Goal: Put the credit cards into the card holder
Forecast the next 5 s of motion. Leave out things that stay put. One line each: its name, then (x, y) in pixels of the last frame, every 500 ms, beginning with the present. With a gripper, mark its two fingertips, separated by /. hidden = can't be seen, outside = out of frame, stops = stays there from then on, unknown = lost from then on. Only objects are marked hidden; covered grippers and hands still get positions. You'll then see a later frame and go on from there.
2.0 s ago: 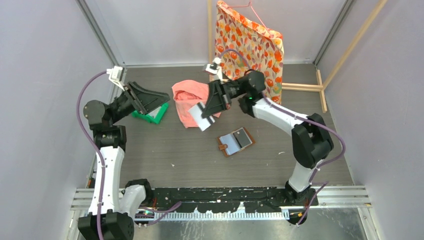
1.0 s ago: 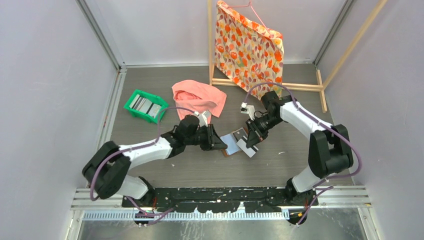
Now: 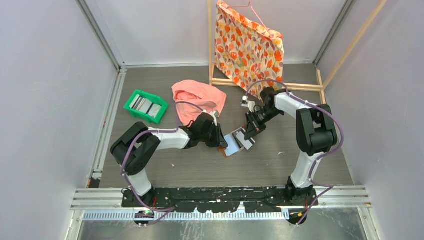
white credit card with black stripe: (244, 139) (243, 139) (241, 140) (239, 140) (239, 141) (238, 141) (237, 141) stops
robot's right gripper: (246, 139)/(246, 139) (243, 140)/(243, 140) (240, 139)/(240, 139) (238, 140)/(238, 140) (238, 141)/(239, 141) (237, 141)/(237, 141) (236, 141)/(236, 141) (233, 141)/(233, 141) (232, 144)/(233, 143) (232, 144)/(235, 141) (234, 144)/(238, 141)

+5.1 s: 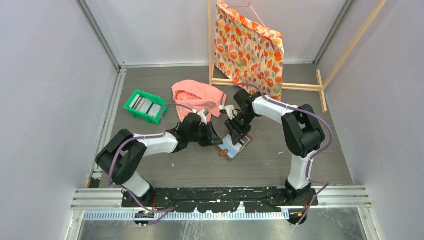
white credit card with black stripe: (235, 143) (235, 143) (234, 145) (234, 145) (233, 145) (231, 148) (229, 150) (228, 151) (226, 151) stops
robot's left gripper: (220, 143)/(223, 142) (219, 146)/(222, 145) (219, 147)/(222, 146) (219, 147)/(222, 146) (219, 147)/(222, 146) (219, 147)/(222, 146) (218, 143)/(221, 142) (213, 148)/(217, 146) stops
robot's right gripper: (234, 144)/(238, 141) (234, 146)/(238, 142) (233, 150)/(237, 144) (234, 149)/(238, 144) (234, 150)/(239, 144) (231, 154)/(234, 150) (232, 151)/(236, 147) (229, 151)/(233, 148) (225, 152)/(230, 151) (222, 151)/(226, 150) (226, 149)/(229, 148)

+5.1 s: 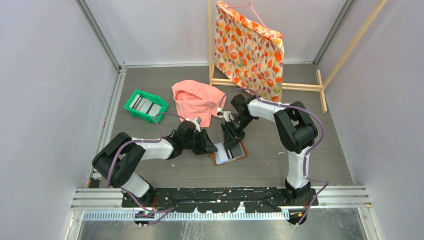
robot's left gripper: (213, 150)/(217, 149) (215, 150)/(218, 149) (210, 146)/(215, 145) (209, 139)/(218, 136) (226, 142)/(230, 140) (227, 148)/(231, 146) stops
robot's right gripper: (226, 149)/(229, 148) (224, 151)/(227, 151) (232, 143)/(235, 141) (240, 142)/(242, 142) (241, 147)/(243, 147) (240, 148)/(242, 148) (236, 147)/(237, 147) (236, 147)/(236, 147) (238, 147)/(241, 147) (238, 146)/(241, 146) (234, 146)/(236, 146)

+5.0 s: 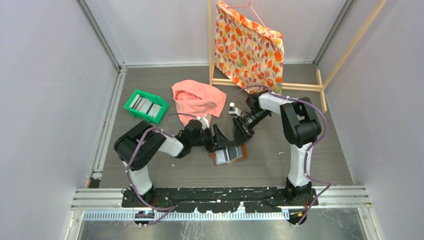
robot's left gripper: (225, 147)/(231, 143) (224, 146)/(231, 141) (223, 146)/(228, 141) (222, 146)/(226, 142) (228, 144)/(232, 141) (232, 143)/(237, 140) (202, 125)/(218, 130) (200, 140)/(214, 148) (204, 147)/(215, 160) (207, 147)/(216, 161) (211, 148)/(217, 160)
robot's right gripper: (234, 145)/(235, 146) (227, 146)/(229, 148) (227, 147)/(228, 148) (231, 145)/(234, 145) (235, 142)/(238, 142) (243, 133)/(246, 133) (246, 137)/(248, 135) (244, 146)/(248, 143) (241, 150)/(247, 148) (240, 149)/(242, 149) (243, 147)/(243, 147)

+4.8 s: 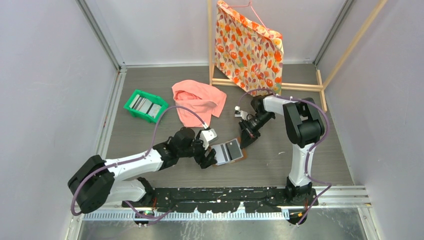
robot's left gripper: (210, 148)/(217, 161) (212, 154)/(216, 161) (214, 151)/(218, 160) (213, 155)/(216, 161) (208, 146)/(218, 155) (211, 154)/(220, 151) (217, 160)/(224, 156) stops

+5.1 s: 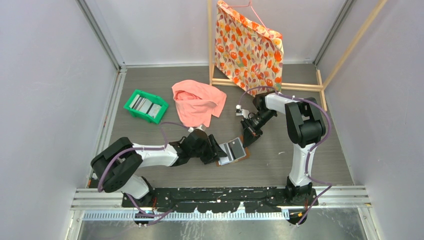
white credit card with black stripe: (225, 154) (225, 154) (228, 152) (233, 150) (238, 149) stops
robot's left gripper: (219, 159)/(226, 155) (219, 159)/(226, 155) (223, 155)/(229, 152) (236, 148)/(242, 144) (230, 142)/(237, 140) (179, 110)/(196, 116) (147, 98)/(156, 100) (143, 102)/(151, 105) (140, 103)/(146, 105) (143, 103)/(143, 103) (144, 101)/(144, 101)
robot's right gripper: (244, 147)/(244, 147) (244, 147)/(244, 147) (244, 147)/(244, 147) (244, 147)/(244, 147) (245, 144)/(248, 143) (248, 140)/(251, 138) (246, 136)/(249, 133) (246, 138)/(248, 136) stops

